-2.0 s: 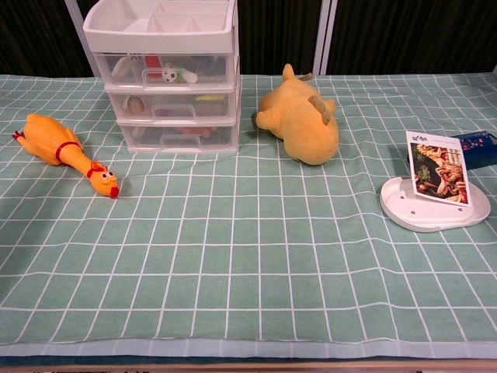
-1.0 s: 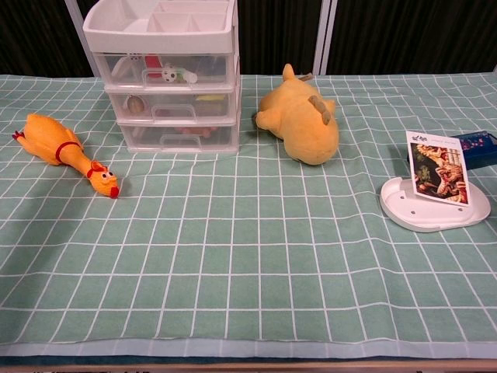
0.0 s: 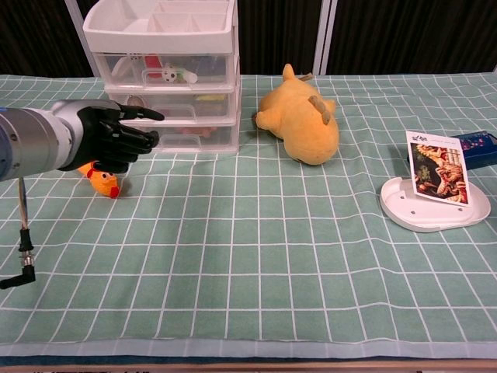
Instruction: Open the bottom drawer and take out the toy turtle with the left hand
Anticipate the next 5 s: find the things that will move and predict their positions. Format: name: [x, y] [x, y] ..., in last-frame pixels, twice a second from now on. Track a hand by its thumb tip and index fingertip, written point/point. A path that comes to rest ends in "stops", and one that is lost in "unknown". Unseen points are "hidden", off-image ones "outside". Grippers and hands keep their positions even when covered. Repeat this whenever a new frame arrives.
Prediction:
white plastic drawer cabinet: [169, 75] [169, 75] [169, 75] [169, 75] [169, 75] [169, 75] [174, 74] [180, 77] [183, 83] stops
clear plastic drawer: [182, 131] [182, 131] [182, 131] [182, 131] [182, 131] [182, 131] [186, 130] [192, 136] [193, 145] stops
pink toy turtle with brown shell: [195, 127] [195, 127] [195, 127] [195, 127] [195, 127] [195, 127] [200, 127] [206, 134] [208, 143] stops
left robot hand: [155, 134]/[163, 118] [178, 145]/[179, 133] [191, 145]/[186, 138] [189, 143]/[189, 141] [195, 144]/[191, 141] [202, 144]/[197, 141] [207, 145]/[203, 142] [209, 155]/[207, 151] [205, 170]/[210, 165] [196, 180]/[207, 173] [197, 146]/[214, 132]

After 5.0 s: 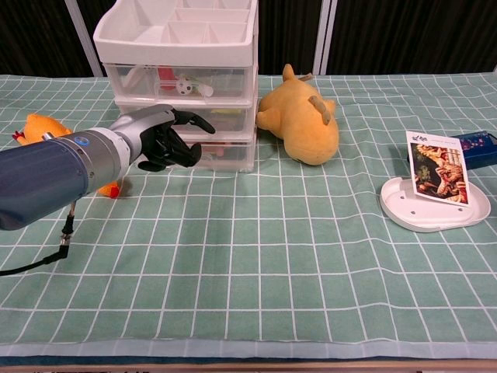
clear plastic drawer: [193, 147] [193, 147] [193, 148] [190, 152] [184, 168] [176, 179] [172, 185] stops
pink toy turtle with brown shell: [208, 145] [208, 145] [208, 146] [207, 148] [201, 164] [192, 178] [188, 186] stops
orange rubber chicken: [63, 151] [63, 151] [63, 151] [63, 151] [63, 151] [57, 155] stops
red bottle cap: hidden hidden hidden hidden [166, 141] [158, 152] [155, 156] stops
small white box: hidden hidden hidden hidden [215, 145] [210, 158] [207, 162] stops
left robot hand: [197, 146]/[214, 132] [191, 153]/[207, 140] [188, 158]/[204, 147] [182, 163]/[199, 160] [169, 176]/[188, 179] [154, 190]/[174, 194] [157, 202]/[171, 181] [165, 173]/[177, 150] [171, 183]/[180, 167] [172, 185]/[180, 169] [165, 187]/[175, 171]

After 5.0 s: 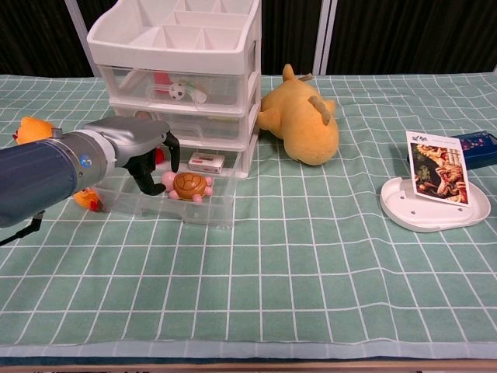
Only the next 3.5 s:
pink toy turtle with brown shell: [188, 186] [188, 186] [188, 190] [196, 174] [173, 168] [117, 199] [99, 240] [98, 249]
left robot hand: [165, 187]/[175, 171] [168, 192]/[176, 173] [172, 189]/[178, 176] [180, 170]/[185, 159] [154, 164]/[161, 152] [94, 194]/[104, 180] [82, 235]/[98, 208] [67, 201]/[95, 136]

